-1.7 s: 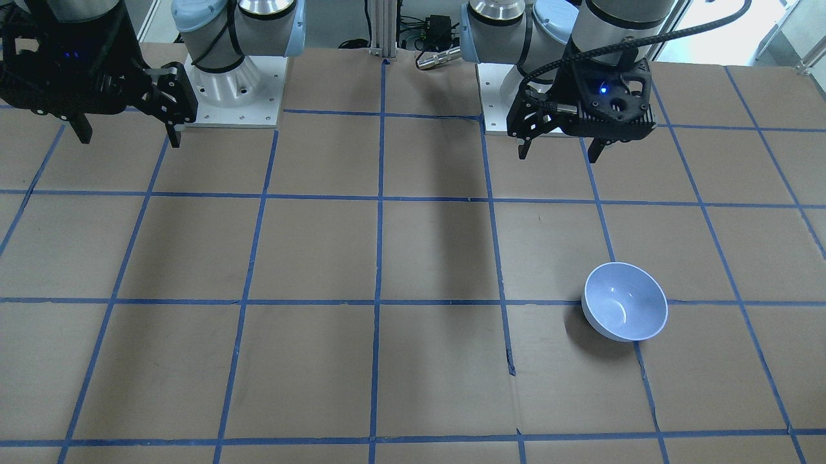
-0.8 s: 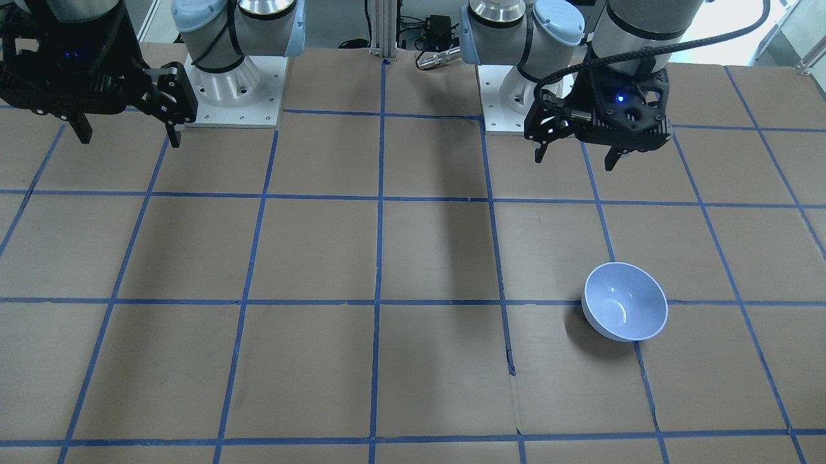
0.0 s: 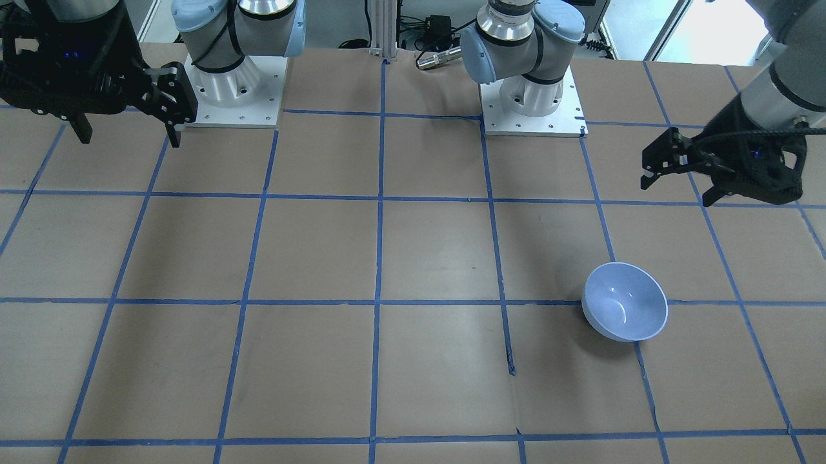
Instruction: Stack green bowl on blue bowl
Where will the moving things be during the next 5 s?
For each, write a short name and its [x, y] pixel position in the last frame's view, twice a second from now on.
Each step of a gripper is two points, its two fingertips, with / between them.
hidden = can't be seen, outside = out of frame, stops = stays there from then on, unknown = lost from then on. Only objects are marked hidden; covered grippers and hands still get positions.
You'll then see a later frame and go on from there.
robot's left gripper: [696, 201]/[640, 185] [754, 244]/[703, 219] outside/[780, 253] outside outside outside outside outside outside outside outside

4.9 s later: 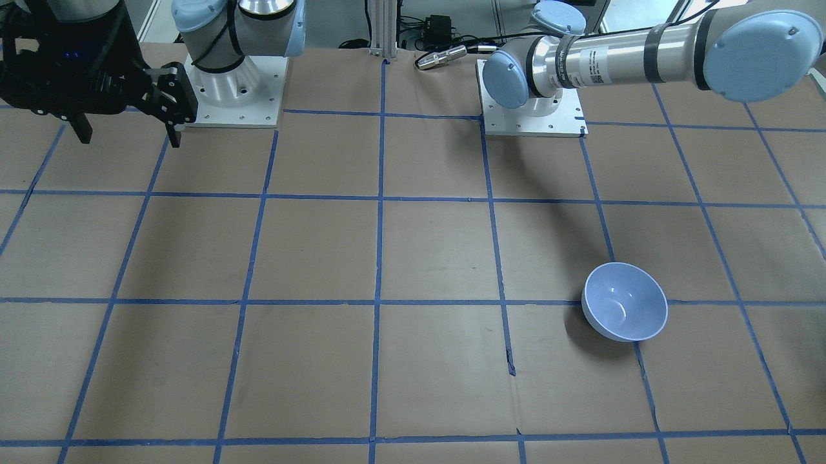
green bowl: hidden hidden hidden hidden hidden hidden hidden hidden hidden [781, 332] [693, 299]
robot's left gripper: outside outside outside outside outside outside outside outside outside [757, 289]/[756, 287] [669, 262]/[669, 260]

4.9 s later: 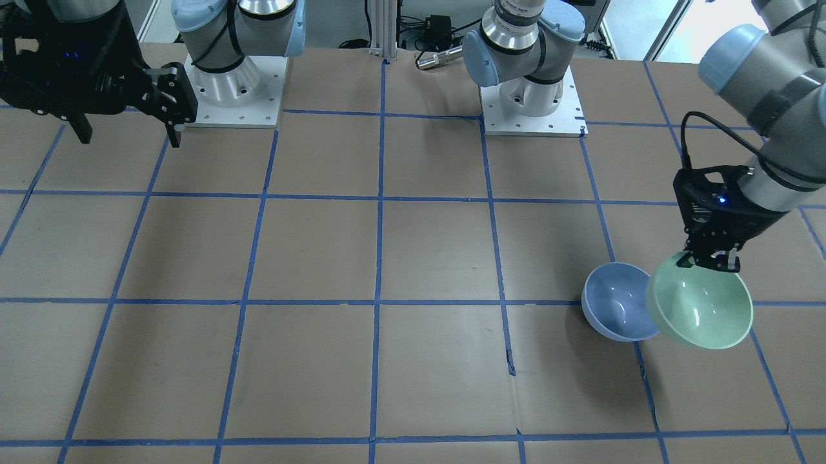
green bowl: [700, 300] [657, 290] [644, 292] [635, 295] stops
robot's left gripper: [680, 264]/[679, 262] [639, 257]/[638, 255] [629, 255]/[628, 253] [625, 257]/[624, 253] [637, 270]/[627, 236] [643, 267]/[622, 224] [630, 238]/[593, 195] [612, 215]/[565, 177] [609, 195]/[552, 169] [598, 171]/[538, 158] [591, 154]/[530, 147]

